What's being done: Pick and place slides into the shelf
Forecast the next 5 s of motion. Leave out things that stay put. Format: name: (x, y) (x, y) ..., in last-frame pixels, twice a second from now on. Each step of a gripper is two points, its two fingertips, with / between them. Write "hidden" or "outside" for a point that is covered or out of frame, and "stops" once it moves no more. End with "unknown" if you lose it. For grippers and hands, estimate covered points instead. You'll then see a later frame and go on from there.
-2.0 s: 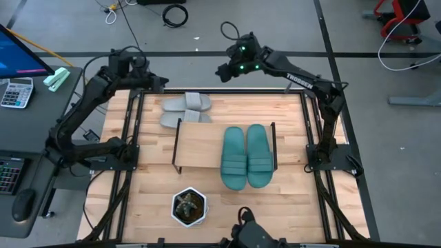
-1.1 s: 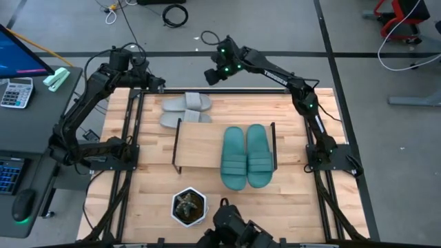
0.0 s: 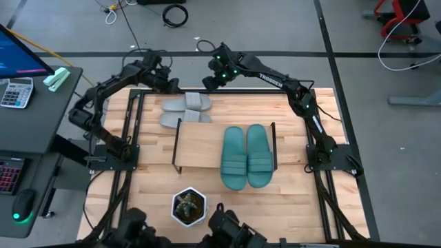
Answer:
grey slide sandal: (186, 103) (186, 103) (186, 103) (186, 103) (186, 103) (186, 103) (187, 103) (187, 103) (185, 98) (180, 87) (176, 68)
robot's left gripper: (177, 93)/(183, 93) (183, 98)/(190, 98) (182, 101)/(189, 100) (186, 100)/(192, 99) (185, 100)/(191, 99) (182, 100)/(188, 100) (187, 102)/(193, 102) (189, 100)/(192, 101) (190, 100)/(190, 100) (184, 89)/(185, 89) (173, 66)/(173, 66)
robot's right gripper: (206, 88)/(209, 86) (205, 90)/(208, 88) (204, 86)/(207, 85) (204, 87)/(207, 85) (204, 87)/(207, 85) (204, 87)/(207, 85) (204, 87)/(207, 85) (207, 90)/(210, 88) (207, 90)/(210, 88) (210, 85)/(213, 83) (209, 79)/(212, 77)

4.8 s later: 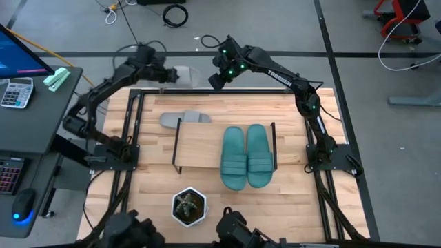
grey slide sandal: (176, 76) (175, 57) (173, 38) (174, 33) (176, 34) (180, 37) (182, 38) (184, 38) (186, 34) (190, 39) (192, 74)
robot's left gripper: (178, 77)/(179, 77) (165, 47)/(166, 47) (170, 40)/(170, 40) (173, 40)/(173, 40) (173, 40)/(173, 40) (177, 43)/(177, 43) (181, 46)/(181, 46) (182, 48)/(183, 50) (181, 47)/(184, 52) (152, 31)/(157, 36) (136, 30)/(141, 33)
robot's right gripper: (211, 85)/(214, 83) (202, 57)/(205, 56) (199, 37)/(201, 36) (204, 33)/(210, 29) (204, 32)/(209, 28) (202, 30)/(207, 26) (203, 29)/(205, 27) (204, 27)/(204, 26) (206, 22)/(207, 21) (212, 20)/(213, 20) (208, 50)/(208, 50)

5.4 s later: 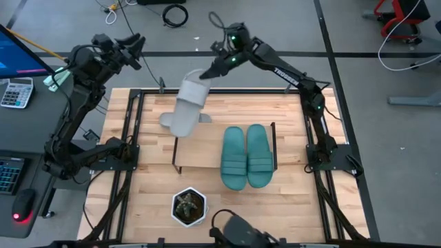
grey slide sandal: (190, 103) (192, 121) (193, 127) (192, 127) (192, 127) (191, 132) stops
robot's right gripper: (200, 76)/(200, 76) (198, 97)/(198, 97) (196, 104)/(196, 104) (195, 103)/(196, 103) (197, 104)/(197, 104) (197, 113)/(197, 113) (194, 109)/(194, 108) (193, 108)/(195, 107) (193, 109)/(195, 106) (193, 106)/(197, 103) (196, 97)/(199, 95)

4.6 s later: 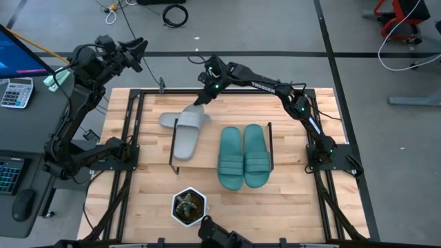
robot's left gripper: (143, 39)/(147, 41) (144, 41)/(148, 43) (147, 48)/(151, 50) (147, 50)/(152, 53) (148, 52)/(152, 54) (148, 53)/(152, 55) (147, 77)/(152, 77) (154, 97)/(158, 97) (159, 111)/(166, 112) (157, 115)/(165, 117) (159, 117)/(166, 119)
robot's right gripper: (194, 105)/(197, 102) (197, 94)/(201, 92) (211, 99)/(217, 96) (209, 107)/(215, 106) (206, 111)/(212, 110) (207, 114)/(214, 113) (207, 115)/(213, 113) (209, 107)/(214, 105) (213, 97)/(218, 94) stops

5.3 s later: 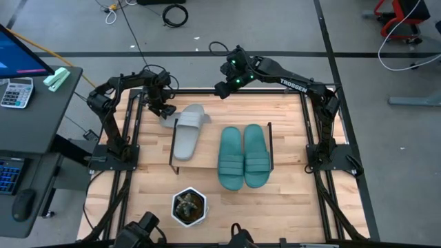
grey slide sandal: (185, 120) (185, 120) (183, 111) (184, 100) (187, 86) (187, 72) (192, 61) (192, 61) (194, 63) (195, 65) (198, 66)
robot's left gripper: (160, 117)/(166, 119) (163, 117)/(163, 118) (160, 110)/(161, 110) (158, 96)/(158, 96) (158, 88)/(159, 88) (163, 78)/(164, 78) (170, 70)/(170, 70) (170, 70)/(170, 70) (171, 71)/(171, 71) (174, 74)/(175, 74) (175, 75)/(176, 75)
robot's right gripper: (214, 94)/(219, 92) (214, 94)/(219, 91) (214, 94)/(219, 91) (214, 94)/(219, 91) (215, 86)/(219, 84) (214, 71)/(219, 69) (225, 52)/(230, 50) (217, 53)/(222, 49) (213, 51)/(217, 47) (210, 52)/(213, 49) (211, 52)/(212, 51)

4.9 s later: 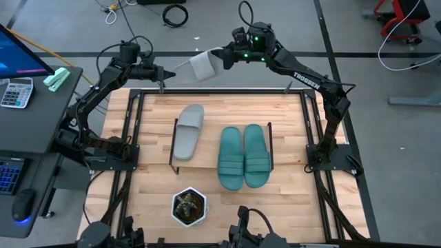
grey slide sandal: (197, 67) (200, 65) (210, 54) (215, 56) (215, 76) (213, 99) (213, 108) (213, 111) (213, 114) stops
robot's left gripper: (175, 75)/(175, 75) (174, 70)/(176, 70) (166, 63)/(169, 64) (165, 63)/(167, 63) (165, 63)/(167, 64) (160, 61)/(162, 63) (161, 80)/(159, 82) (157, 87)/(155, 88) (149, 86)/(149, 87) (148, 80)/(148, 81) (163, 97)/(163, 97)
robot's right gripper: (211, 52)/(212, 51) (212, 49)/(213, 48) (221, 39)/(221, 39) (238, 23)/(238, 22) (223, 52)/(222, 52) (213, 79)/(212, 79) (214, 85)/(213, 85) (213, 86)/(213, 87) (212, 92)/(211, 92) stops

